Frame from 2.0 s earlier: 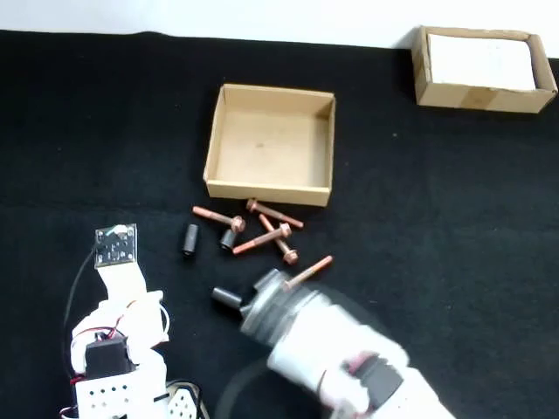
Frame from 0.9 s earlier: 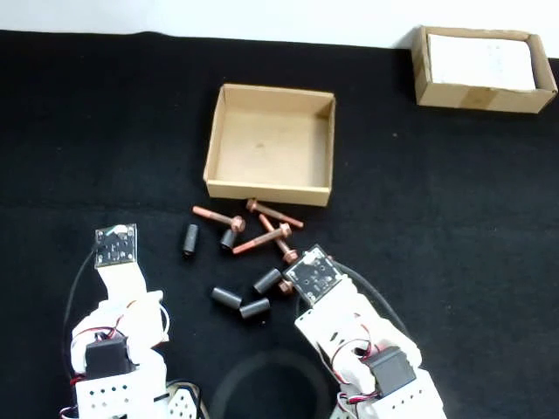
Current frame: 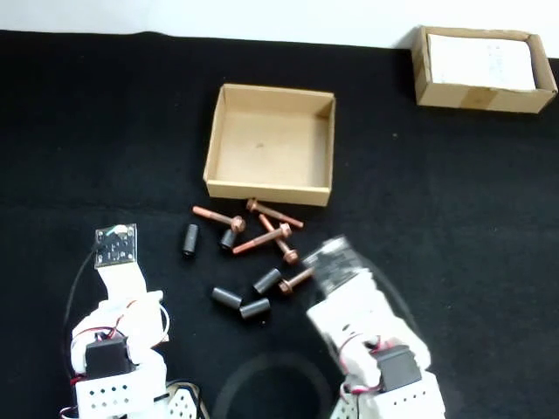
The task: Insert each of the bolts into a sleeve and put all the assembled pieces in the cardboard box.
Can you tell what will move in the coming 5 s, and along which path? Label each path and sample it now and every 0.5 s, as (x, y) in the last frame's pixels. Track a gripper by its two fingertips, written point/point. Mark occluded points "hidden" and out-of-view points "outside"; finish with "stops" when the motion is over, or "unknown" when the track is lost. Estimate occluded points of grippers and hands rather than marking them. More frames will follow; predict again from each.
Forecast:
left gripper: (133, 293)/(140, 293) (133, 293)/(140, 293) (138, 293)/(145, 294) (143, 293)/(150, 294) (148, 293)/(155, 294) (146, 288)/(153, 288) (144, 282)/(152, 282) (139, 277)/(148, 276) (124, 275)/(132, 272) (110, 272)/(117, 268) (102, 272)/(109, 268)
right gripper: (314, 286)/(321, 281) (338, 264)/(348, 262) (342, 263)/(351, 261) (346, 261)/(355, 260) (349, 259)/(359, 258) (323, 262)/(334, 255) (297, 264)/(310, 252) (275, 268)/(288, 250) (269, 275)/(277, 251) (262, 281)/(266, 253) (263, 288)/(266, 261)

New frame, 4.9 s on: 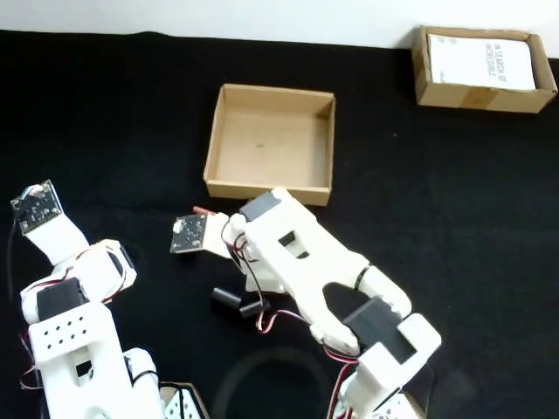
copper bolt: hidden hidden hidden hidden (307, 274) (307, 274) (307, 274) hidden hidden hidden (304, 251)
copper bolt: hidden hidden hidden hidden (279, 239) (279, 239) (279, 239) (279, 239) (279, 239) (281, 236) (286, 228)
left gripper: (102, 272)/(109, 268) (102, 272)/(109, 268) (100, 273)/(107, 269) (98, 276)/(105, 271) (107, 276)/(114, 271) (125, 259)/(135, 256) (198, 263)/(218, 266) (240, 268)/(261, 277) (273, 271)/(289, 287) (289, 263)/(304, 281) (281, 237)/(297, 253)
right gripper: (263, 287)/(266, 259) (262, 292)/(265, 266) (261, 292)/(264, 271) (255, 262)/(258, 245) (265, 187)/(273, 173) (370, 159)/(385, 147) (484, 223)/(503, 223) (509, 247)/(528, 250) (512, 256)/(531, 260) (510, 260)/(530, 264) (502, 254)/(521, 257)

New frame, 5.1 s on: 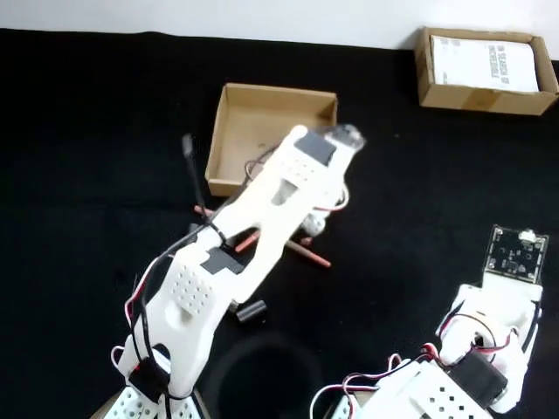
black sleeve: hidden hidden hidden hidden hidden hidden hidden (388, 242) (366, 239) (339, 235) (317, 232)
copper bolt: (304, 251) (304, 251) (304, 251) (300, 253) (297, 254) (283, 251) (276, 261) (284, 233) (285, 209) (284, 189) (288, 175)
copper bolt: (286, 227) (286, 227) (286, 227) (285, 226) (284, 226) (278, 220) stops
left gripper: (279, 231)/(296, 247) (294, 218)/(316, 230) (272, 232)/(293, 250) (274, 233)/(289, 243) (276, 235)/(285, 238) (270, 228)/(281, 228) (270, 237)/(282, 237) (281, 208)/(293, 210) (281, 190)/(295, 194) (277, 177)/(294, 184) (280, 168)/(298, 178)
right gripper: (500, 253)/(520, 256) (493, 250)/(512, 252) (475, 245)/(494, 247) (462, 244)/(481, 244) (452, 243)/(472, 242) (446, 242)/(465, 241) (439, 242)/(458, 240) (389, 246)/(409, 244) (354, 244)/(376, 241) (327, 241)/(349, 237) (305, 238)/(328, 234)

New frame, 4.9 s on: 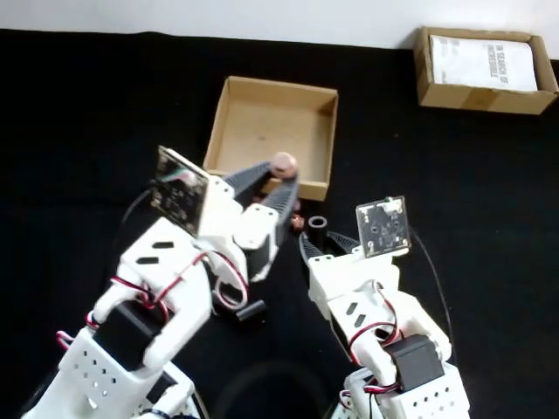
open cardboard box: (272, 138) (272, 138) (272, 138) (272, 138) (272, 138) (272, 138) (272, 138) (272, 138) (278, 141) (287, 146) (287, 146)
black sleeve: (317, 231) (318, 233) hidden hidden (319, 233) (344, 205) (316, 140) (299, 101) hidden hidden (285, 186)
copper bolt: (283, 173) (310, 183) (321, 197) (321, 214) (319, 229) (345, 202) (316, 136) (298, 97) hidden hidden (286, 186)
left gripper: (274, 167)/(293, 176) (302, 174)/(321, 184) (313, 187)/(332, 198) (313, 204)/(333, 216) (294, 216)/(342, 245) (229, 231)/(254, 239) (152, 245)/(173, 244) (109, 261)/(125, 254) (114, 272)/(126, 265) (114, 271)/(125, 264) (103, 272)/(113, 264)
right gripper: (305, 238)/(328, 234) (306, 239)/(328, 234) (307, 239)/(329, 234) (307, 240)/(330, 233) (306, 238)/(330, 233) (329, 209)/(355, 207) (306, 146)/(327, 141) (288, 123)/(306, 114) (284, 155)/(302, 138) (280, 165)/(300, 141) (274, 215)/(290, 190)

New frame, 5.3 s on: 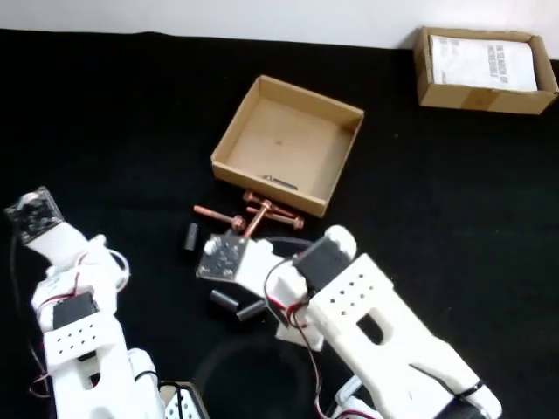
black sleeve: (252, 312) hidden hidden hidden hidden hidden hidden (407, 209) (444, 226) (490, 246) (526, 261)
left gripper: (86, 273)/(96, 264) (73, 275)/(81, 264) (68, 277)/(76, 266) (68, 277)/(76, 266) (68, 277)/(76, 266) (69, 276)/(77, 266) (92, 278)/(102, 270) (115, 244)/(127, 238) (141, 222)/(151, 226) (170, 205)/(174, 221) (194, 193)/(195, 217)
right gripper: (275, 307)/(286, 278) (256, 315)/(259, 281) (248, 316)/(248, 276) (248, 324)/(248, 293) (250, 319)/(249, 300) (253, 293)/(256, 276) (281, 235)/(293, 221) (373, 217)/(394, 213) (432, 229)/(454, 232) (478, 247)/(499, 255) (514, 259)/(534, 272)

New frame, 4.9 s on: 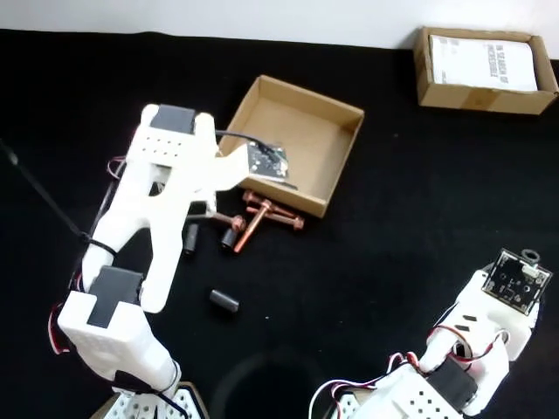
black sleeve: (527, 263) (525, 255) (524, 247) (522, 243) (521, 243) (514, 239) (511, 237) (511, 237) (511, 237) (492, 233) (443, 224)
left gripper: (192, 192)/(193, 216) (203, 196)/(202, 221) (213, 199)/(210, 226) (215, 203)/(211, 228) (216, 206)/(213, 224) (218, 205)/(215, 218) (221, 204)/(218, 221) (228, 204)/(225, 228) (234, 205)/(231, 223) (238, 195)/(237, 206) (238, 172)/(244, 181)
right gripper: (514, 261)/(535, 273) (513, 253)/(534, 265) (512, 245)/(533, 257) (510, 240)/(532, 252) (509, 240)/(532, 251) (502, 237)/(525, 247) (499, 234)/(523, 244) (499, 234)/(523, 244) (499, 234)/(523, 244) (479, 231)/(503, 239) (430, 223)/(454, 229)

